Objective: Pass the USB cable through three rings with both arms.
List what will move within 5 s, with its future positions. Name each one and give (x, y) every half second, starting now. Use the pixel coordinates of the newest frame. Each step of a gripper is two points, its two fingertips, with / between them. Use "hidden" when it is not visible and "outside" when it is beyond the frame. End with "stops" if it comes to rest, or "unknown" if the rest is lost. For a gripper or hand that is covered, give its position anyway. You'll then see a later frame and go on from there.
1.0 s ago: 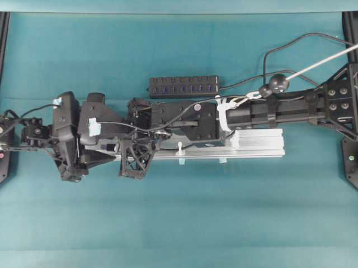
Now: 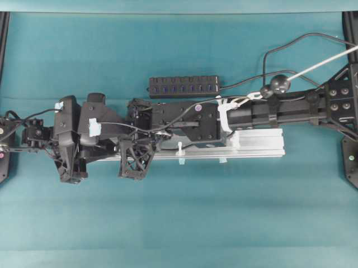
black USB cable: (262, 96) (258, 98) (253, 101) (248, 106) stops
robot's left gripper: (113, 144)/(114, 152) (104, 143)/(104, 151) (93, 143)/(93, 152) (86, 140)/(86, 149) (83, 138)/(83, 147) stops
robot's right gripper: (119, 149)/(119, 148) (127, 167)/(132, 131) (139, 164)/(143, 127) (153, 153)/(156, 113) (173, 152)/(175, 111) (191, 152)/(192, 111) (214, 150)/(214, 114) (218, 150)/(218, 113) stops

